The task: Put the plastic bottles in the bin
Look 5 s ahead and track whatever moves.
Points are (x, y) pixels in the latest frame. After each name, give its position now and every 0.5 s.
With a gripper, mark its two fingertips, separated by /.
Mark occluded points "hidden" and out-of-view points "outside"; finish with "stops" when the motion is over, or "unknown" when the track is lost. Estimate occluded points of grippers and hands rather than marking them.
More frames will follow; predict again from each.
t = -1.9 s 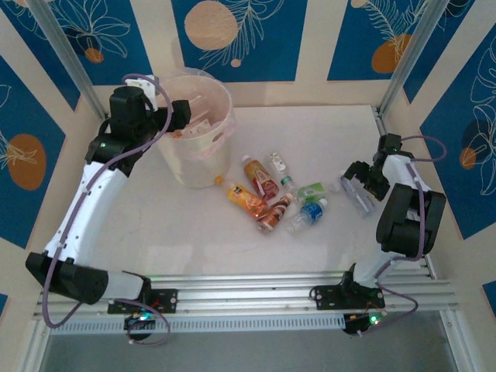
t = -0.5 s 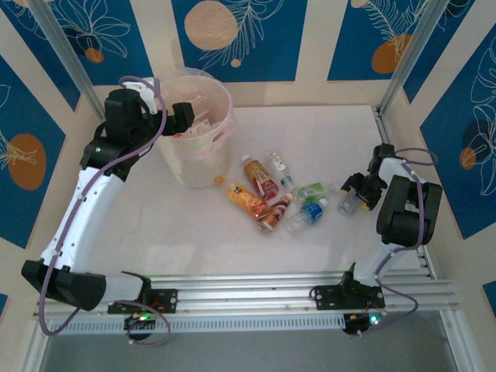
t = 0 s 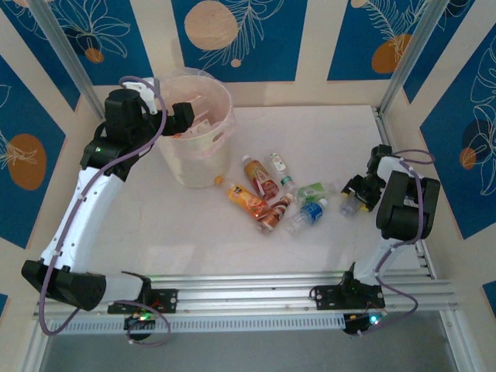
clear bottle with purple label: (360, 191) (361, 191) (363, 173) (321, 152) (290, 146) (277, 145) (264, 130) (250, 115) (216, 81) (184, 88) (180, 94)
robot's left gripper: (157, 111)/(187, 108) (159, 112)/(188, 108) (163, 113)/(191, 109) (191, 115)/(216, 113) (257, 115)/(278, 122) (267, 121)/(283, 130) (276, 130)/(284, 136) (271, 124)/(277, 128) (213, 65)/(225, 70) (174, 65)/(186, 68) (179, 85)/(189, 90)
robot's right gripper: (347, 196)/(361, 206) (352, 196)/(362, 202) (354, 174)/(364, 180) (305, 151)/(315, 153) (274, 153)/(282, 151) (263, 153)/(270, 150) (259, 152)/(265, 148) (256, 156)/(274, 147) (274, 154)/(299, 148) (290, 159)/(318, 161) (294, 162)/(324, 165)

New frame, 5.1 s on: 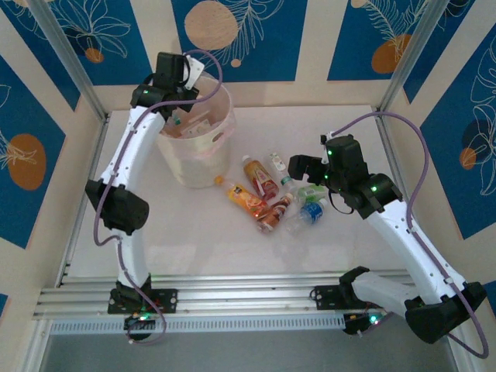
clear bottle with blue label: (306, 215) (306, 215) (306, 215) (306, 215) (306, 215) (306, 216) (306, 216) (312, 219) (317, 213) (310, 200) (295, 186)
robot's left gripper: (179, 86)/(189, 93) (175, 87)/(195, 102) (172, 81)/(192, 95) (143, 81)/(179, 90) (145, 137)/(176, 133) (145, 142)/(174, 135) (147, 143)/(176, 136) (147, 143)/(176, 135) (149, 143)/(177, 135) (172, 136)/(199, 131) (244, 129)/(263, 132)
robot's right gripper: (295, 163)/(325, 166) (303, 164)/(333, 169) (313, 167)/(344, 175) (322, 188)/(350, 201) (311, 210)/(333, 225) (301, 208)/(322, 221) (297, 214)/(318, 226) (299, 222)/(318, 233) (307, 224)/(321, 232) (299, 197)/(313, 200) (271, 182)/(284, 178)

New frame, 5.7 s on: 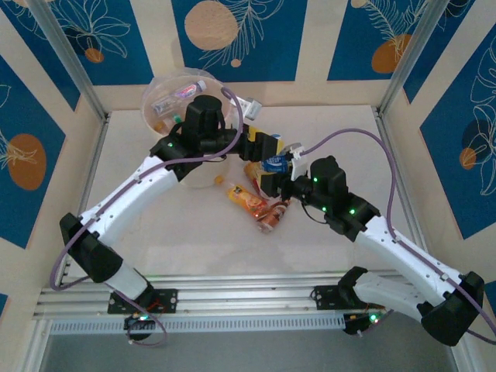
clear bottle with blue label: (274, 166) (272, 164) (257, 138) (215, 89) (197, 80) (202, 101) (205, 115) (208, 116) (211, 115) stops
robot's left gripper: (270, 138)/(283, 145) (277, 142)/(282, 145) (266, 127)/(271, 129) (196, 56)/(204, 57) (194, 57)/(202, 57) (200, 77)/(207, 77) (188, 86)/(210, 84) (176, 80)/(206, 76) (162, 116)/(191, 111) (160, 138)/(187, 130) (161, 140)/(187, 132)
robot's right gripper: (260, 175)/(271, 169) (258, 175)/(269, 170) (256, 173)/(280, 163) (267, 175)/(293, 168) (271, 178)/(297, 172) (275, 177)/(303, 172) (276, 177)/(303, 172) (303, 171)/(331, 181) (314, 183)/(337, 201) (305, 184)/(326, 201) (300, 183)/(321, 198)

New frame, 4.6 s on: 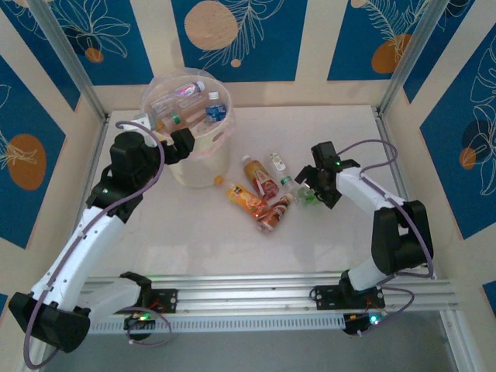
clear bottle with green label: (314, 193) (315, 195) (317, 197) (318, 193) (318, 184) (304, 178) (291, 172) (286, 169) (284, 167) (253, 133) (193, 93)
robot's left gripper: (160, 139)/(187, 131) (161, 140)/(187, 131) (161, 139)/(187, 131) (165, 140)/(191, 132) (177, 135)/(202, 129) (237, 130)/(260, 135) (279, 137)/(295, 146) (288, 143)/(296, 148) (289, 142)/(294, 145) (248, 102)/(257, 106) (177, 63)/(188, 64)
robot's right gripper: (303, 182)/(324, 199) (301, 184)/(321, 199) (305, 196)/(324, 209) (309, 202)/(322, 211) (307, 188)/(321, 193) (288, 178)/(302, 177) (277, 180)/(290, 177) (272, 180)/(284, 176) (270, 181)/(287, 174) (271, 181)/(296, 171) (272, 182)/(297, 173)

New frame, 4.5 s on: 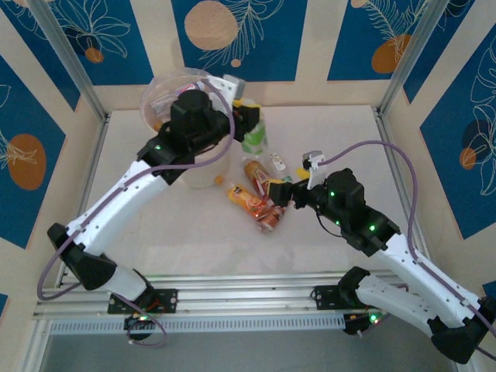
clear bottle with green label: (253, 133) (193, 93) (181, 102) (184, 111) (193, 119) (201, 124) (201, 128) stops
robot's left gripper: (250, 103)/(258, 107) (178, 63)/(189, 65) (174, 69)/(184, 72) (184, 87)/(193, 92) (187, 89)/(203, 100) (186, 86)/(204, 97) (161, 93)/(194, 100) (153, 137)/(182, 134) stops
robot's right gripper: (271, 181)/(296, 171) (272, 182)/(297, 173) (273, 181)/(299, 173) (275, 180)/(301, 173) (276, 181)/(303, 175) (279, 180)/(307, 175) (290, 181)/(319, 186) (276, 201)/(303, 209) (269, 208)/(292, 215) (267, 212)/(289, 219) (273, 221)/(293, 227)

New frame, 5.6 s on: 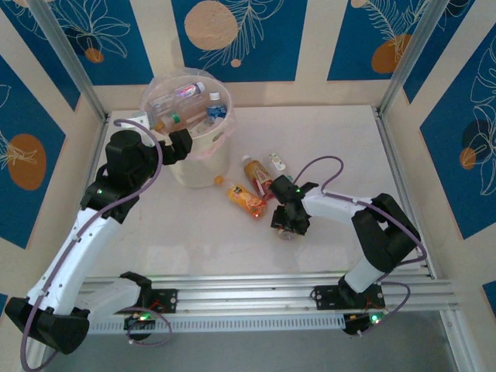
brown coffee bottle: (288, 218) (293, 204) (288, 186) (284, 174) (283, 173) (281, 170) (267, 149) (218, 106) (176, 92) (178, 107) (183, 115)
robot's left gripper: (156, 137)/(184, 131) (160, 135)/(187, 129) (214, 130)/(241, 131) (262, 140)/(282, 146) (277, 147)/(289, 150) (282, 146)/(285, 147) (276, 135)/(280, 137) (202, 70)/(209, 72) (154, 60)/(163, 62) (177, 80)/(184, 81) (185, 94)/(191, 96)
robot's right gripper: (279, 226)/(294, 230) (285, 216)/(300, 218) (278, 198)/(293, 196) (273, 186)/(287, 183) (271, 184)/(286, 181) (268, 182)/(282, 179) (263, 183)/(290, 176) (269, 184)/(296, 178) (269, 184)/(297, 179) (271, 185)/(299, 180) (273, 184)/(301, 180)

